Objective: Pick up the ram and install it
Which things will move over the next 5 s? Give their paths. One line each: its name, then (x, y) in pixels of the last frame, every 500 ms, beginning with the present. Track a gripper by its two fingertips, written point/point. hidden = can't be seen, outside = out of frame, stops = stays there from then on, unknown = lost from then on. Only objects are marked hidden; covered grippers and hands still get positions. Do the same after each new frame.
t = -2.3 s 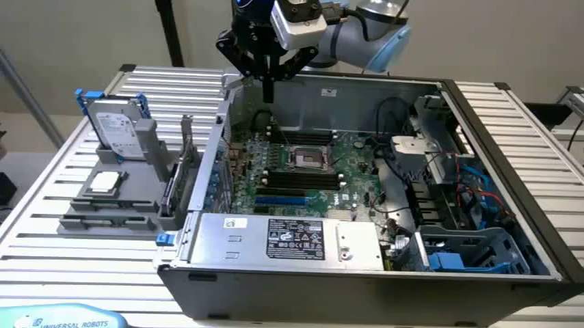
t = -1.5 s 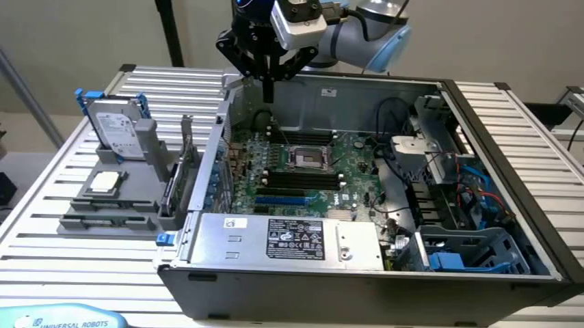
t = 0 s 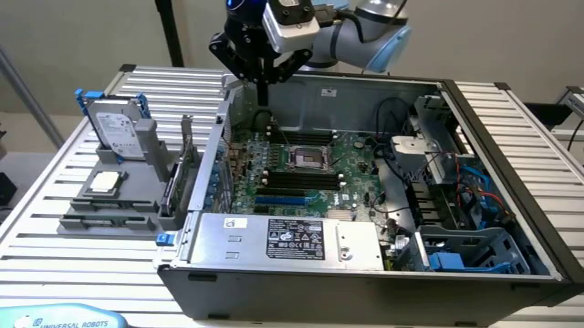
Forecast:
gripper: (263, 101)/(262, 101) (249, 103)/(248, 103) (232, 104)/(232, 104) (216, 105)/(216, 105) (199, 106)/(199, 106) (183, 106)/(182, 106) (166, 106)/(166, 106) (150, 106)/(149, 106) (133, 106)/(133, 106) (117, 107)/(116, 107) (100, 109)/(100, 109)

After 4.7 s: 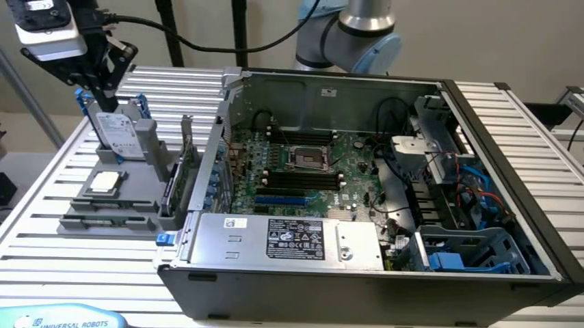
gripper: (110, 108)/(110, 108) (93, 111)/(93, 111) (76, 115)/(75, 115) (67, 117)/(67, 117) stops

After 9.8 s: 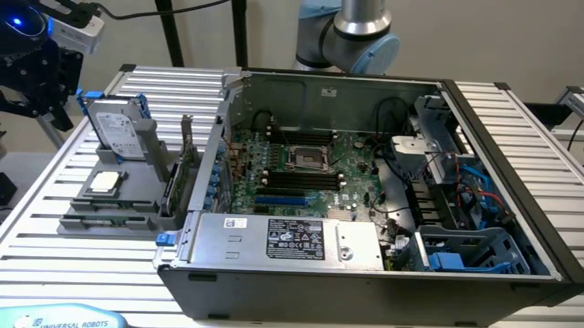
gripper: (64, 126)/(64, 126) (65, 129)/(64, 129) (66, 132)/(66, 133) (70, 136)/(70, 137) (74, 140)/(74, 140) (80, 144)/(79, 144) (84, 149)/(84, 149) (88, 154)/(88, 154) (89, 162)/(88, 162) (89, 169)/(89, 169) (90, 176)/(90, 176)

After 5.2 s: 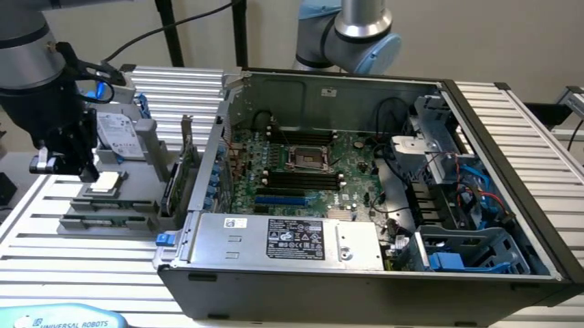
gripper: (90, 178)/(90, 178) (91, 184)/(91, 184) (93, 188)/(93, 189) (97, 188)/(94, 197) (100, 192)/(96, 203) (102, 197)/(98, 208) (104, 201)/(100, 211) (106, 204)/(103, 215) (109, 207)/(105, 218) (111, 210)/(107, 221) (112, 213)/(108, 224)

